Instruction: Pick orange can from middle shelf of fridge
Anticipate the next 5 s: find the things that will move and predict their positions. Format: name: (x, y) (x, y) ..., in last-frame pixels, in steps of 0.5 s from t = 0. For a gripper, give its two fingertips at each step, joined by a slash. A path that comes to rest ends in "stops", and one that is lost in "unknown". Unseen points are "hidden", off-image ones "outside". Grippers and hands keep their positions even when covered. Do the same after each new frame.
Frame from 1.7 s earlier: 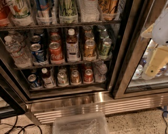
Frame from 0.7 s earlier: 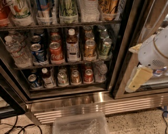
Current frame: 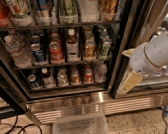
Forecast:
robot gripper: (119, 93)/(122, 53) (110, 97)/(117, 59) (102, 94)/(113, 59) (95, 88)/(111, 56) (93, 87)/(111, 55) (87, 81)/(102, 60) (83, 75)/(102, 59) (82, 71)/(107, 54) (81, 69)/(109, 52) (81, 66)/(107, 52) (81, 62)/(103, 51)

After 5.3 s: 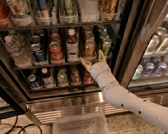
robot gripper: (81, 59)/(100, 50) (81, 57)/(99, 49) (82, 55)/(99, 49) (83, 53)/(98, 48) (82, 52)/(98, 46) (82, 51)/(98, 45) (82, 49)/(98, 44) (83, 49)/(98, 44) (83, 48)/(97, 43) (82, 46)/(96, 42) (82, 49)/(96, 43)

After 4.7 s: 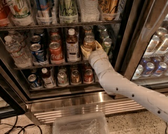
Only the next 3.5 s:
orange can: (89, 46) (89, 50) (89, 53) (89, 59) (92, 62) (96, 62) (90, 65) (83, 68)
robot gripper: (82, 46)/(96, 41) (82, 50)/(96, 44) (82, 55)/(96, 47) (81, 60)/(96, 51) (84, 64)/(98, 54) (87, 64)/(101, 55) (82, 67)/(95, 56) (75, 71)/(87, 59)

